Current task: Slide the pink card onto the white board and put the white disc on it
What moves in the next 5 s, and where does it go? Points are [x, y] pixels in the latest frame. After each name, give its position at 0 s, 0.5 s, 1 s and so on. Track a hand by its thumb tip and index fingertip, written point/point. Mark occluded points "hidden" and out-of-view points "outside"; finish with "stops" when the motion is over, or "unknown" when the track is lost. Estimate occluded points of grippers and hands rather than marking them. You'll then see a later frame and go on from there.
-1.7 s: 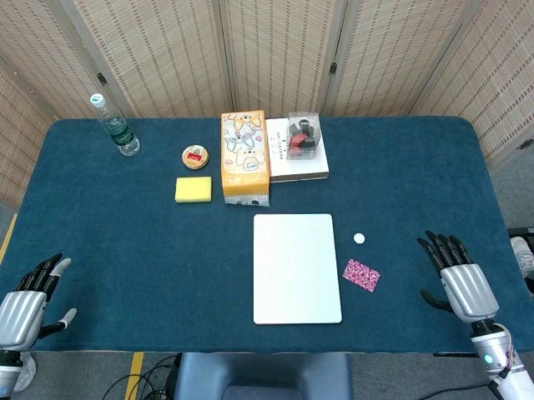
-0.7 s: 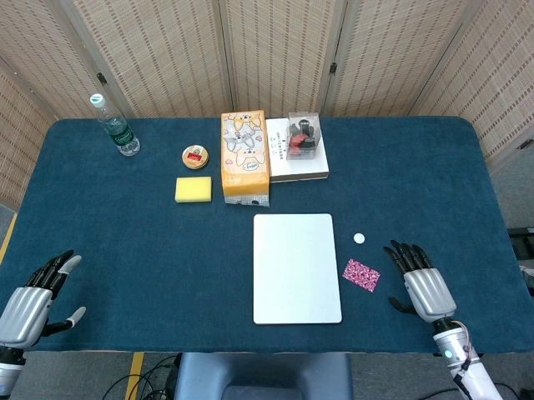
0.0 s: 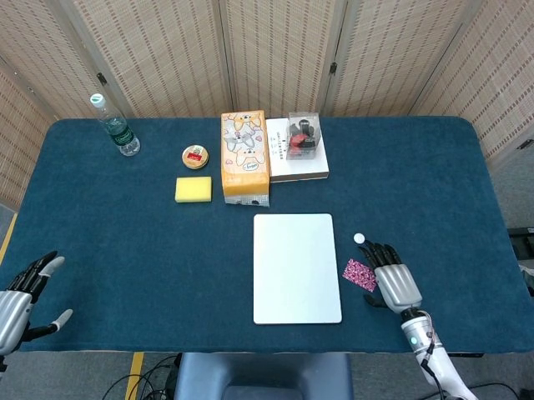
pink patterned card: [361, 275] [361, 275] [362, 273] [362, 268] [362, 268] [362, 268] [362, 268] [362, 269] [358, 268] [338, 262] [316, 258]
left robot hand: [71, 312]/[63, 258] [69, 311]/[61, 258] [67, 311]/[59, 258] [69, 310]/[62, 258] [69, 311]/[61, 258] [69, 311]/[62, 259] [68, 311]/[60, 258] [67, 311]/[59, 258] [67, 311]/[58, 258] [64, 311]/[54, 258] [60, 311]/[48, 258]
right robot hand: [365, 296]/[360, 247] [365, 293]/[361, 246] [368, 287]/[365, 242] [376, 279]/[371, 233] [372, 284]/[362, 245] [371, 284]/[358, 250] [368, 283]/[357, 253] [367, 283]/[357, 255] [365, 280]/[354, 254] [345, 273]/[335, 248] [323, 267]/[308, 237]

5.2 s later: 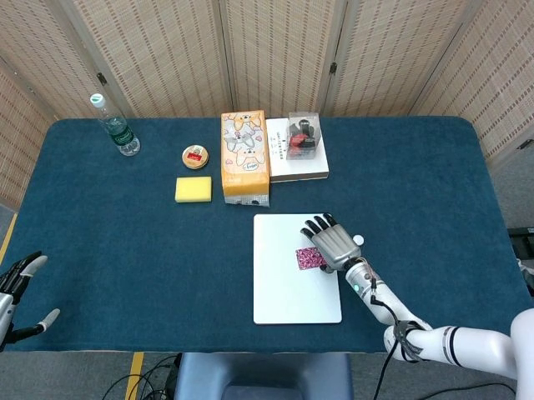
small white disc: [358, 240] hidden [358, 240] [358, 240] [358, 240] [358, 240] [358, 241] [356, 241] [339, 247] [318, 254] [314, 253]
left robot hand: [58, 311]/[46, 258] [56, 309]/[43, 256] [66, 308]/[57, 256] [65, 308]/[55, 256] [65, 307]/[56, 255] [65, 306]/[56, 254] [65, 306]/[56, 254] [66, 306]/[58, 254] [63, 307]/[53, 255] [58, 309]/[45, 255] [53, 308]/[40, 255]
right robot hand: [322, 267]/[302, 231] [336, 264]/[315, 218] [365, 252]/[355, 225] [361, 251]/[354, 231] [362, 250]/[356, 232] [361, 249]/[355, 233] [360, 249]/[356, 234] [358, 249]/[354, 234] [340, 255]/[336, 240] [320, 262]/[314, 247] [327, 260]/[308, 224]

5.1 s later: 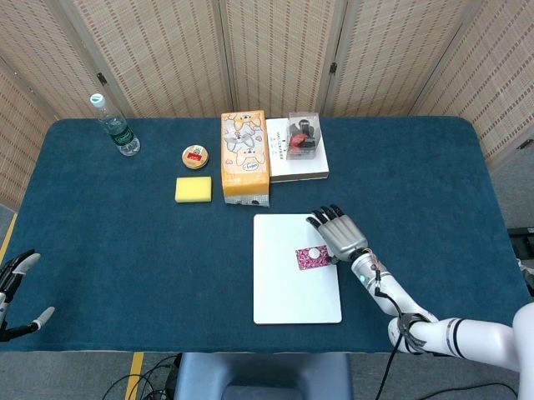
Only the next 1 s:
left robot hand: [53, 308]/[39, 255] [60, 308]/[50, 256] [63, 304]/[53, 253]
right robot hand: [329, 259]/[307, 219] [372, 253]/[365, 204] [415, 281]/[414, 230]

